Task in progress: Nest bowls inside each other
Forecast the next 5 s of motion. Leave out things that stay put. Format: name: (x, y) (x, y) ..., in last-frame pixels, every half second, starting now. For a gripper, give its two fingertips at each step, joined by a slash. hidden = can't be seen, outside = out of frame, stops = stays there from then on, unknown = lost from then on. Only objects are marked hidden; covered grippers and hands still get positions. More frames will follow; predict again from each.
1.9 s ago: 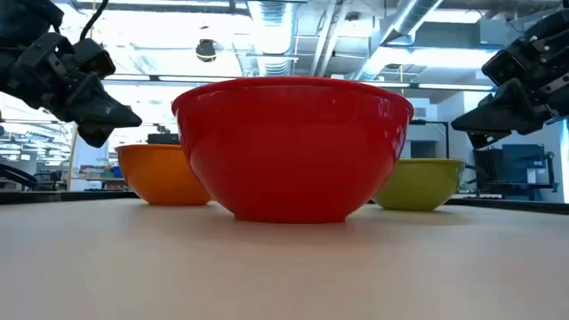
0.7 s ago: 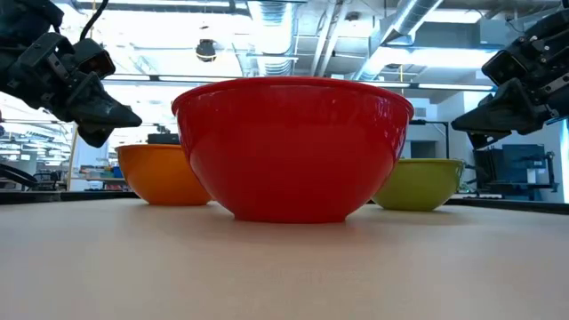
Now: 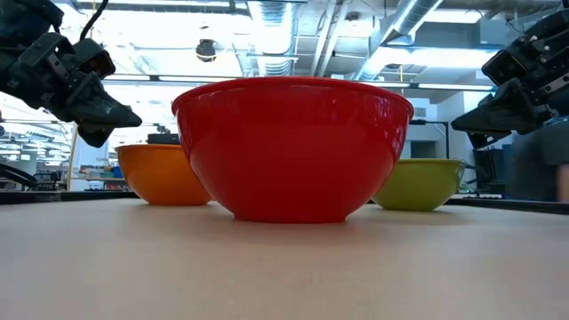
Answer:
orange bowl: (178, 174) (178, 174) (178, 174) (178, 174) (178, 174) (179, 174) (180, 174) (182, 174) (184, 173) hidden (300, 23)
robot's left gripper: (135, 122)/(135, 122) (145, 122)/(145, 122) (155, 103)/(155, 103) (155, 72)/(155, 72) (136, 102)/(136, 102) (139, 107)/(140, 107) (137, 109)/(143, 105) (137, 110)/(143, 106) (131, 116)/(137, 111) stops
robot's right gripper: (453, 128)/(452, 129) (454, 128)/(452, 129) (437, 94)/(436, 95) (379, 61)/(380, 62) (275, 105)/(277, 106) (235, 134)/(250, 140) (224, 164)/(246, 172) (223, 167)/(234, 171) (225, 163)/(226, 163) (256, 143)/(257, 143) (299, 71)/(300, 71)

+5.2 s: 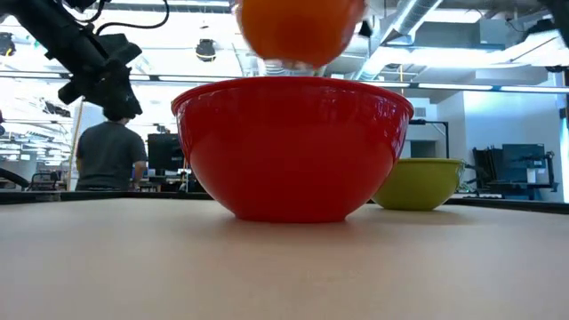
orange bowl: (300, 23) (303, 26) (287, 82) (284, 129) hidden hidden hidden hidden hidden hidden hidden
robot's left gripper: (137, 116)/(142, 113) (164, 119)/(169, 117) (166, 127)/(171, 125) stops
robot's right gripper: (321, 43)/(321, 44) (319, 37)/(319, 38) (311, 114)/(312, 114) (310, 137)/(311, 138) (313, 140)/(314, 141) (311, 139)/(316, 142) (308, 130)/(321, 141) (321, 119)/(335, 133) (355, 105)/(366, 115) (400, 141)/(410, 143) (424, 181)/(430, 182)

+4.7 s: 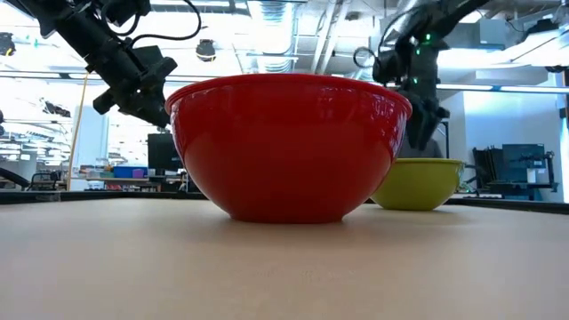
lime green bowl: (410, 184) (410, 184) hidden hidden (314, 70) (275, 92) hidden hidden hidden hidden hidden
robot's left gripper: (165, 125)/(171, 123) (165, 125)/(171, 123) (164, 126)/(170, 123) (163, 126)/(169, 124) (163, 125)/(169, 124) (165, 127)/(170, 126) (165, 127)/(169, 126) (165, 127)/(170, 126) (165, 127)/(170, 126) (165, 127)/(170, 126) (161, 110)/(160, 100)
robot's right gripper: (410, 156)/(418, 157) (418, 189)/(424, 191) (417, 191)/(418, 191) (397, 148)/(398, 148) (345, 90)/(345, 90) (305, 107)/(306, 108) (315, 132)/(316, 133) (319, 141)/(322, 143) (314, 140)/(326, 148) (299, 102)/(314, 118) (314, 35)/(327, 57)

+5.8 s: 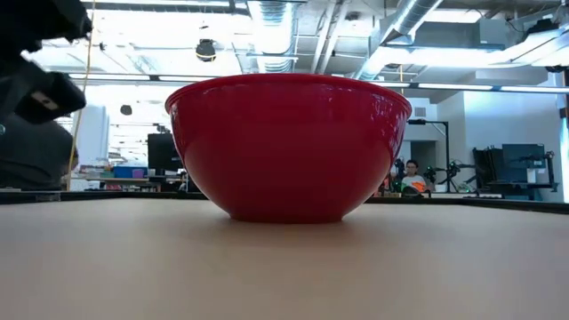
teal bowl: hidden hidden hidden (178, 11) (206, 28) (233, 45) (264, 57) (292, 60) hidden hidden hidden
robot's left gripper: outside outside outside (184, 19)/(184, 19) (191, 32)/(191, 32) (208, 36)/(209, 35) (218, 31)/(224, 24) (186, 16)/(189, 10) (172, 66)/(173, 52) stops
robot's right gripper: outside outside outside outside/(255, 2) (250, 14)/(263, 33) (261, 31)/(267, 38) (299, 68)/(299, 68) (308, 75)/(308, 75) (300, 111)/(300, 111) (306, 140)/(306, 140) (304, 142)/(308, 145)

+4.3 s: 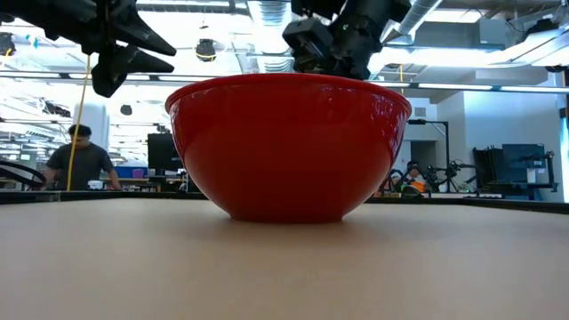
small crimson bowl: hidden hidden hidden hidden hidden hidden hidden hidden (567, 73) (426, 53) (281, 56)
robot's left gripper: (172, 66)/(174, 53) (172, 67)/(173, 54) (172, 67)/(173, 54) (172, 67)/(173, 54) (172, 67)/(174, 54) (172, 67)/(174, 55) (172, 68)/(175, 56) (172, 69)/(175, 57) (172, 70)/(175, 59) (166, 82)/(169, 72) (165, 87)/(168, 77)
robot's right gripper: (303, 131)/(303, 131) (305, 143)/(307, 144) (302, 141)/(310, 146) (311, 129)/(328, 143) (369, 60)/(382, 82) outside/(556, 77) outside outside outside outside (292, 87)/(292, 87)

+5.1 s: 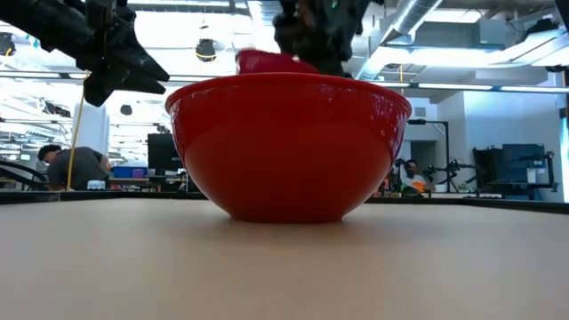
robot's left gripper: (164, 87)/(167, 78) (164, 88)/(167, 78) (164, 88)/(167, 78) (164, 87)/(167, 77) (164, 87)/(167, 78) (164, 87)/(167, 78) (166, 83)/(168, 73) (173, 23)/(172, 9) (165, 12)/outside (162, 62)/(160, 49) (160, 69)/(159, 55)
robot's right gripper: (291, 103)/(291, 103) (297, 135)/(297, 135) (301, 139)/(301, 139) (303, 154)/(303, 154) (301, 160)/(303, 161) (301, 151)/(311, 157) (304, 74)/(311, 84) outside outside/(410, 9) (450, 40)/(441, 57) (458, 68)/(449, 83)

